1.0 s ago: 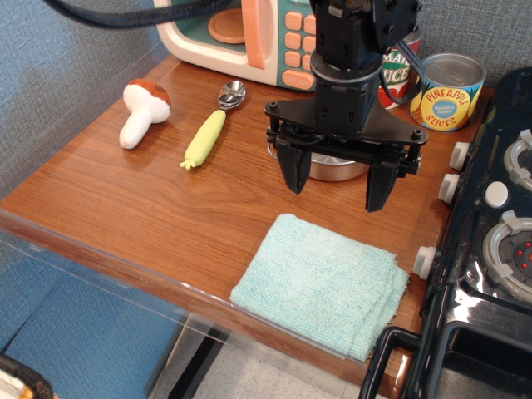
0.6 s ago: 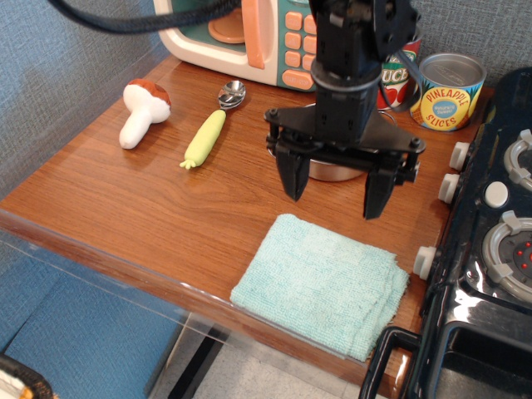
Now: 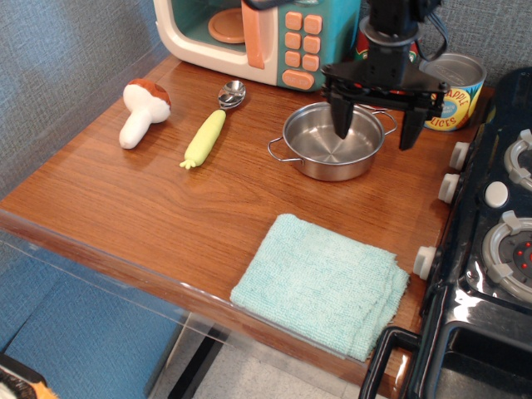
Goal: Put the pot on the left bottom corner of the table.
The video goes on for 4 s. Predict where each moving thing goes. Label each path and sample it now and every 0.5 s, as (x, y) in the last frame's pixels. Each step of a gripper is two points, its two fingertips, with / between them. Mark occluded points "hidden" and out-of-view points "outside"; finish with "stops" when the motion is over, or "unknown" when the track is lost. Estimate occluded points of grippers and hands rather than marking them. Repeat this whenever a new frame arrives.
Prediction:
silver pot with two handles: (333, 141) (333, 142) (328, 145) (287, 139) (148, 146) (72, 190) (86, 192) (84, 187) (94, 190)
black robot gripper: (343, 138)/(405, 150) (348, 162)/(397, 174) (361, 171)/(376, 178) (329, 158)/(343, 162) (199, 164)/(213, 168) (121, 205)/(137, 207) (130, 205)/(145, 208) (129, 192)/(148, 194) (136, 150)/(183, 147)

